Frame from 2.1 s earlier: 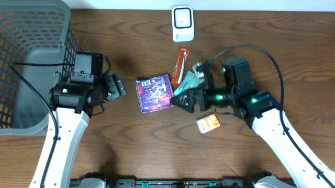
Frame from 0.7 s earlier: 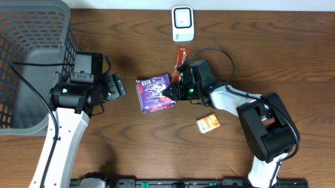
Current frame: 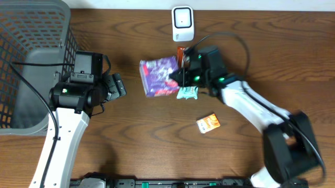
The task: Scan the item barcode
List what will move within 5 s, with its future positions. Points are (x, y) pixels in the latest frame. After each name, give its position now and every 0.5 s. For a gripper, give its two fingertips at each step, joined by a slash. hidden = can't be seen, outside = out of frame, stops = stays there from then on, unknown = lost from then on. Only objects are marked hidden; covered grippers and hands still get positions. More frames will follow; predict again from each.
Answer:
purple and pink packet: (160, 77) (193, 75) (226, 73) (234, 74) (221, 77) (220, 77) (219, 71) (216, 62) (202, 39) (187, 16) (210, 9)
robot's right gripper: (172, 74)/(172, 74) (248, 66)/(248, 66) (264, 76)/(264, 76) (211, 79)/(228, 76) (204, 53)/(232, 52) (235, 68)/(255, 75) (227, 84)/(232, 86) (221, 71)/(222, 72) (203, 52)/(204, 52) (198, 10)/(199, 11) (192, 19)/(192, 19)

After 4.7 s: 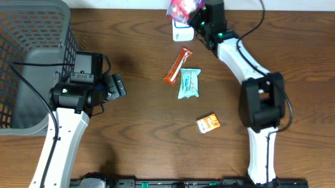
purple and pink packet: (185, 7) (227, 10) (260, 13) hidden hidden hidden (330, 81) stops
teal wipes packet: (189, 84) (189, 84) (189, 84) (189, 84) (189, 84) (189, 84) (189, 84) (190, 84) (180, 81) (171, 74) (173, 58)
robot's right gripper: (191, 15)/(192, 16) (201, 15)/(202, 16) (298, 26)/(299, 27) (334, 51)/outside (293, 43)/(308, 60) (230, 53)/(242, 57) (191, 78)/(207, 79) (190, 85)/(196, 86) (173, 78)/(173, 78) (169, 79)/(170, 79) (171, 44)/(171, 44)

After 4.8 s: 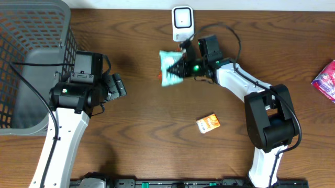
teal wipes packet: (171, 68) (175, 44) (179, 20) (219, 20) (283, 35) (294, 65) stops
red candy bar: (173, 64) (173, 64) (174, 64) (174, 64) (174, 64) (174, 64) (174, 64) (174, 64) (173, 64) (179, 66) (182, 69)
robot's right gripper: (169, 69)/(169, 69) (181, 19)/(182, 19) (178, 10)/(179, 11) (209, 12)/(210, 13) (287, 32)/(288, 38) (292, 41)/(297, 53) (226, 42)/(237, 50) (161, 48)/(173, 50) (151, 50)/(166, 51) (165, 66)/(176, 66) (177, 71)/(189, 71)

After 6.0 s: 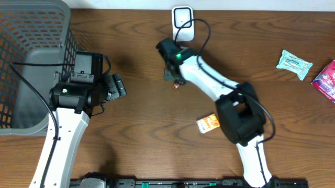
red candy bar: (177, 75) (172, 65) (186, 82) (187, 82) (179, 82) (183, 34) (185, 21) (239, 32) (286, 69) (308, 86) (308, 86)
robot's right gripper: (177, 75)/(177, 75) (166, 66)/(166, 66) (188, 72)/(194, 77) (184, 76)/(193, 79) (179, 83)/(179, 83) (182, 33)/(182, 33) (185, 20)/(185, 20) (244, 29)/(244, 29) (307, 54)/(332, 68) (243, 65)/(258, 76) (205, 103)/(225, 102)

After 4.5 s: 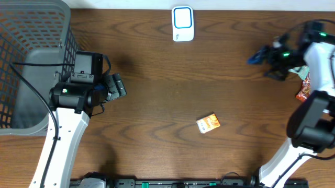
small orange tissue pack: (208, 123) (208, 123) (208, 123) (206, 120) (197, 104) (190, 91) (190, 92) (189, 93) hidden hidden hidden
robot's right gripper: (243, 65)/(258, 76) (205, 103)/(225, 102) (202, 126)/(222, 122) (198, 126)/(217, 124) (185, 91)/(200, 99) (190, 70)/(203, 81) (187, 85)/(194, 83) (191, 95)/(195, 94) (187, 72)/(187, 72) (187, 29)/(187, 29) (189, 13)/(189, 13)

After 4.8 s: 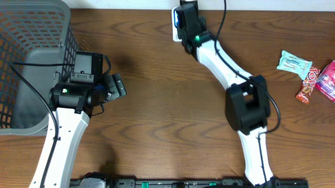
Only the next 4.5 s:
robot's right gripper: (191, 19)/(191, 19) (194, 13)/(194, 13) (282, 43)/(282, 43) (308, 67)/(334, 76) (314, 46)/outside (256, 49)/(293, 59) (232, 113)/(267, 114) (224, 133)/(257, 133) (222, 131)/(255, 131) (227, 129)/(260, 129)

